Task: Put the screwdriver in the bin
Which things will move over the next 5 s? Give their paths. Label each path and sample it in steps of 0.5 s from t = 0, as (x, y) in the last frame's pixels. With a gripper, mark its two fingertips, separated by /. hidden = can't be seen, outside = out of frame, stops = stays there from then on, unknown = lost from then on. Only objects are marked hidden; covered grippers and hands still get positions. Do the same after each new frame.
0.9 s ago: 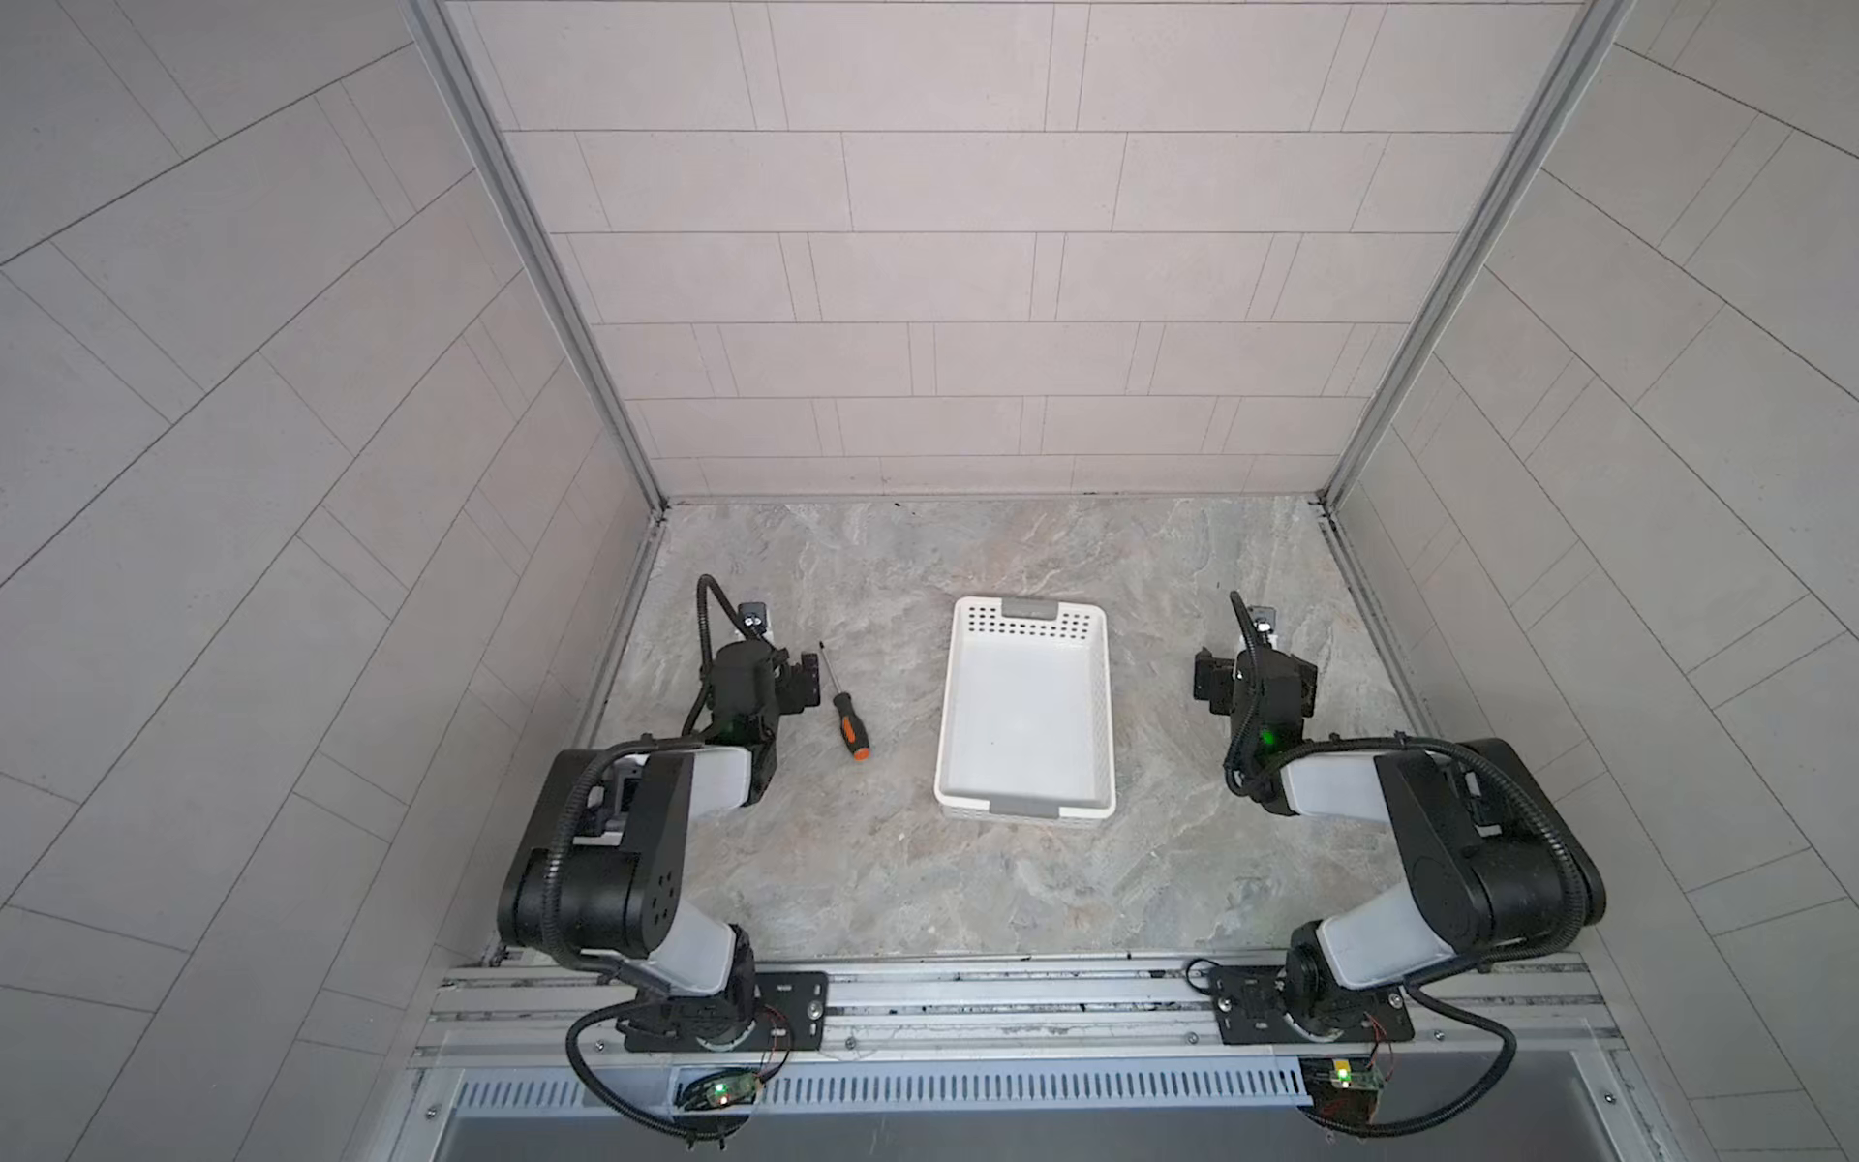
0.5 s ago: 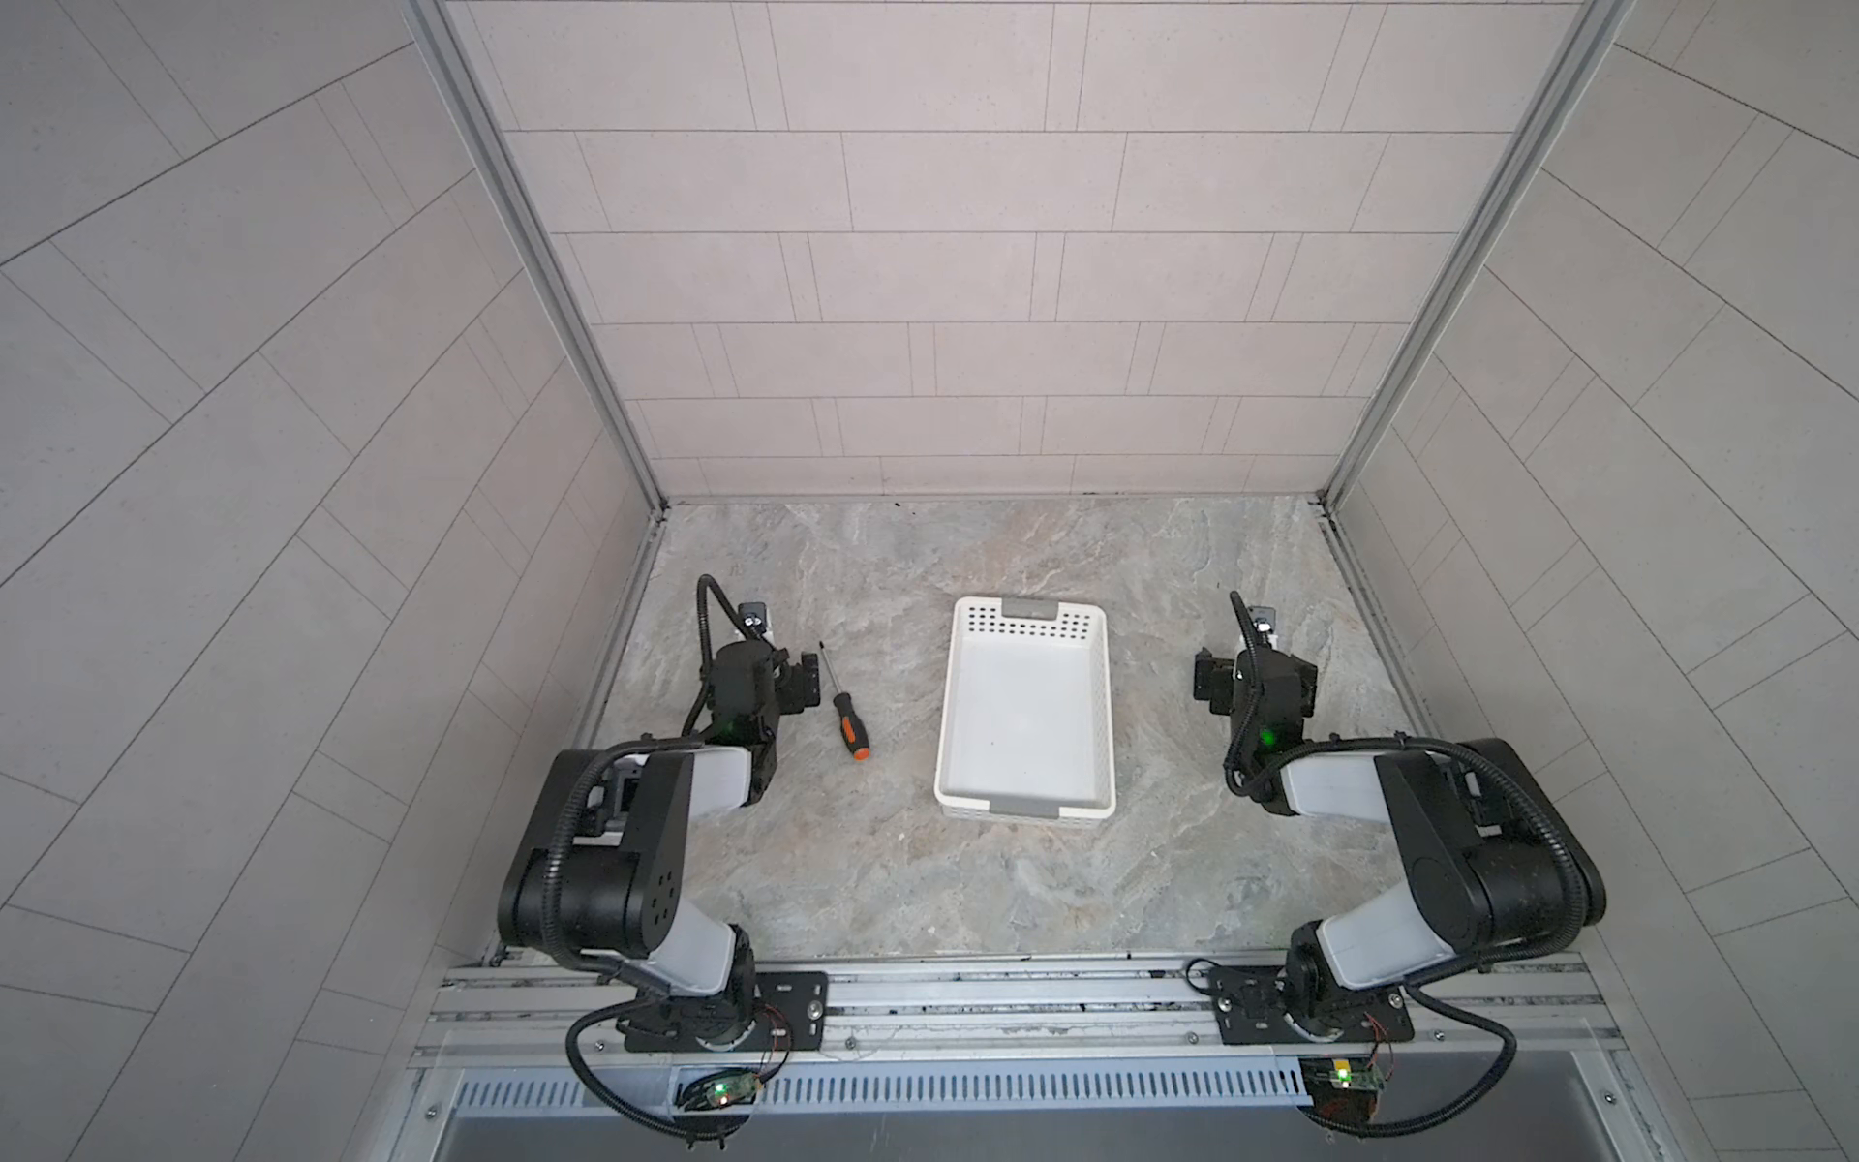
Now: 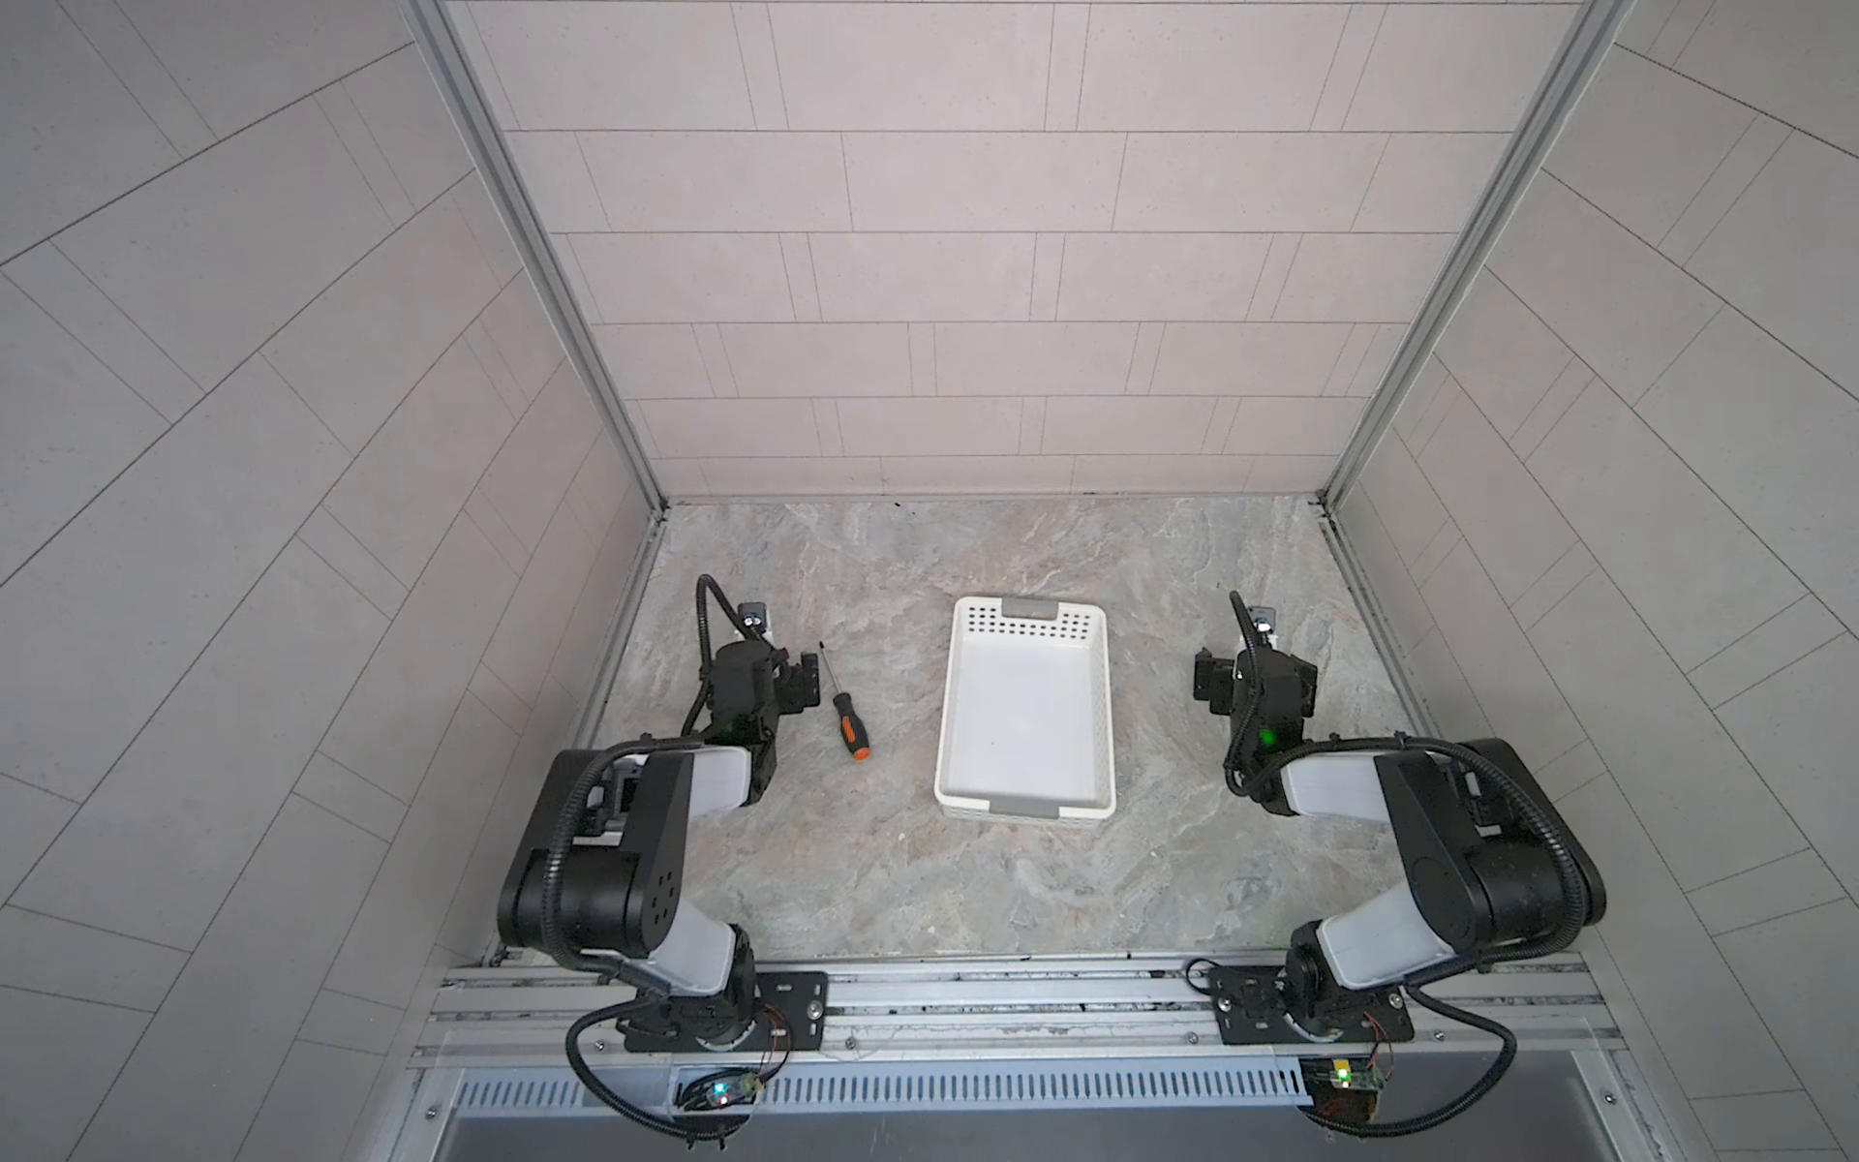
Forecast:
black and orange screwdriver: (845, 712) (845, 712) (845, 712) (845, 712) (845, 712) (845, 712) (845, 712) (845, 712) (840, 692) hidden (1043, 712)
left gripper: (717, 657)/(810, 654) (689, 592)/(795, 587) (679, 571)/(792, 567) (735, 630)/(828, 619) (810, 686)/(886, 697) (808, 712)/(877, 720) (810, 723)/(874, 729) (834, 729)/(857, 732) (826, 707)/(852, 710) (943, 701)/(967, 708) (1015, 719)/(1038, 730)
right gripper: (1203, 648)/(1296, 657) (1218, 616)/(1322, 625) (1215, 610)/(1325, 619) (1191, 671)/(1293, 677) stops

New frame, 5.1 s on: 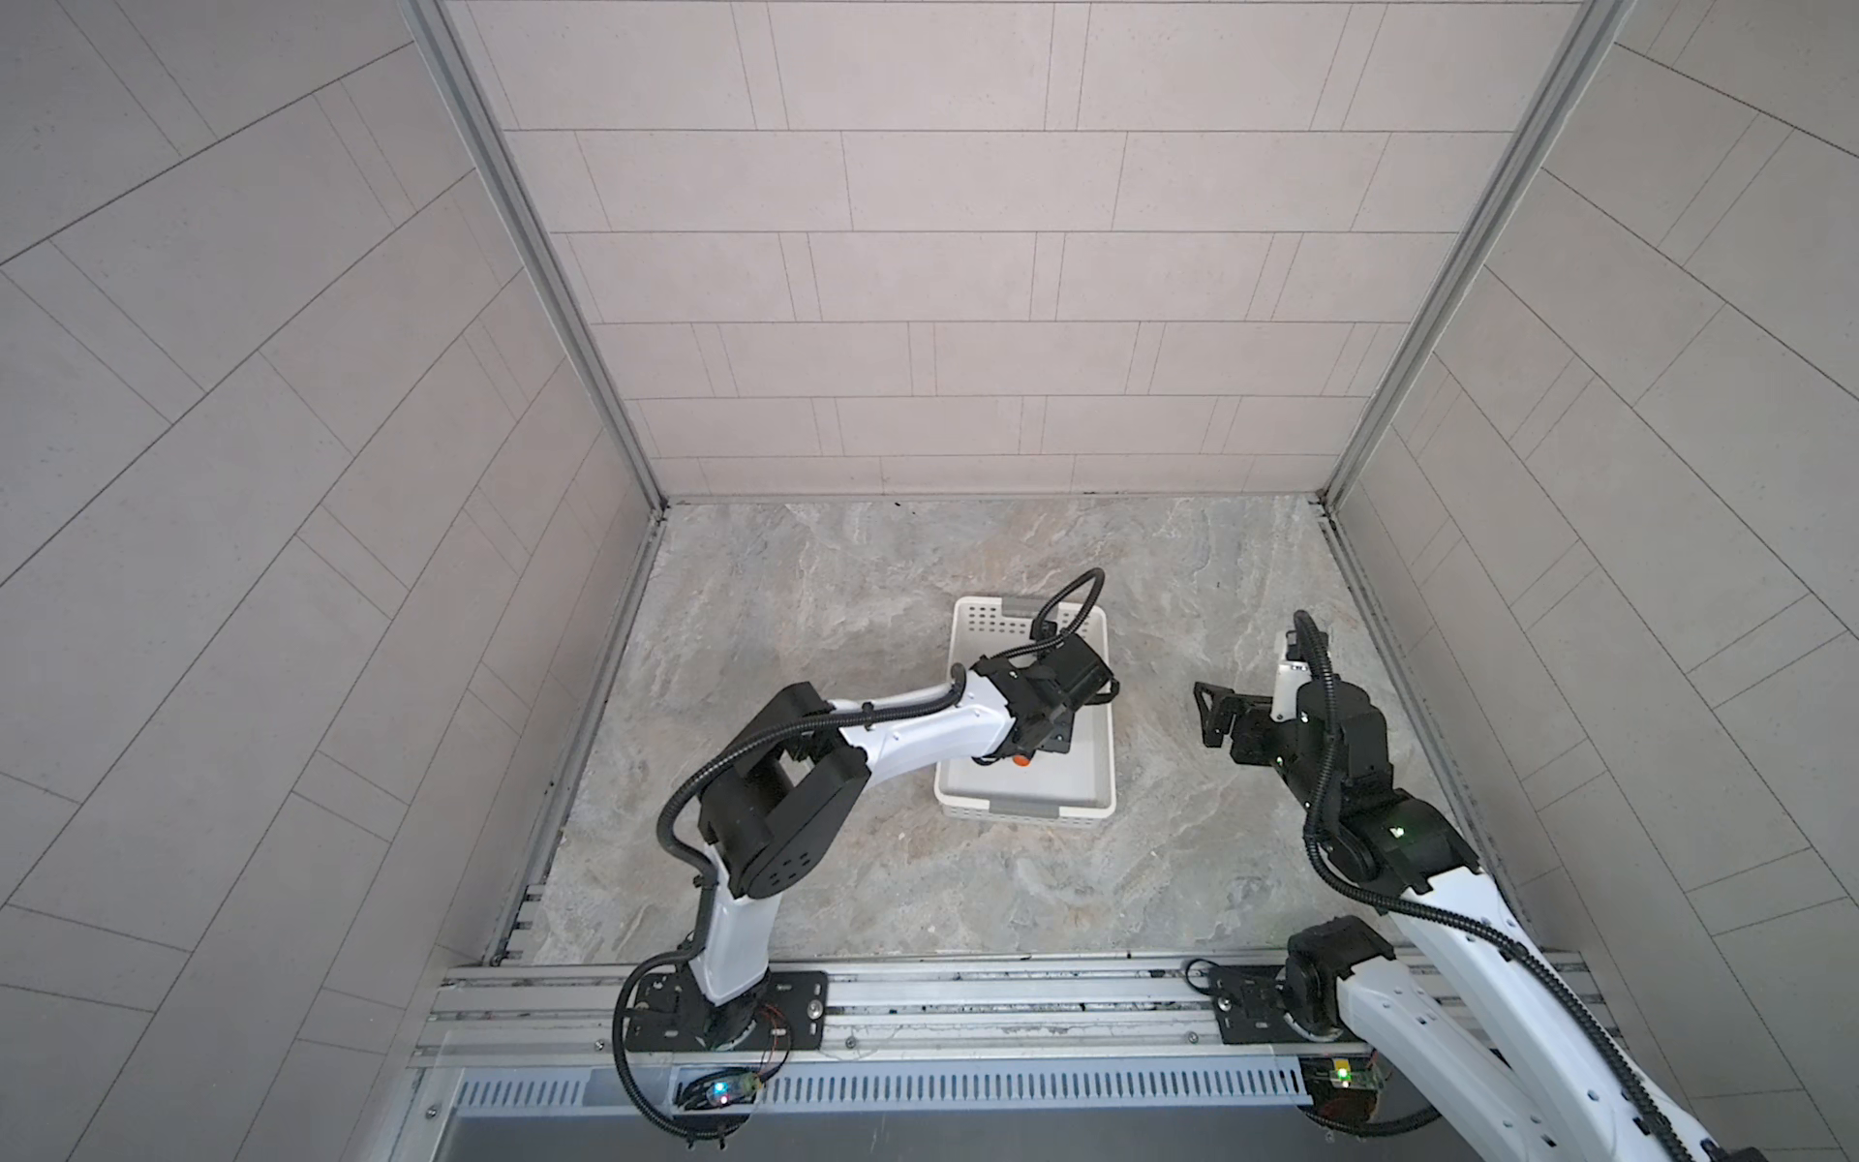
left gripper: (1025, 723)/(1049, 735) (1028, 730)/(1051, 742) (1016, 727)/(1061, 747) (968, 702)/(1041, 726) (832, 645)/(924, 658) (748, 642)/(837, 654) (709, 647)/(794, 639) (698, 644)/(788, 639) (700, 655)/(795, 652) stops
right gripper: (1194, 683)/(1296, 688) (1192, 685)/(1291, 691) (1189, 684)/(1288, 690) (1189, 676)/(1288, 682) (1193, 650)/(1292, 658) (1178, 636)/(1273, 638) (1183, 655)/(1274, 653) (1195, 655)/(1290, 659) stops

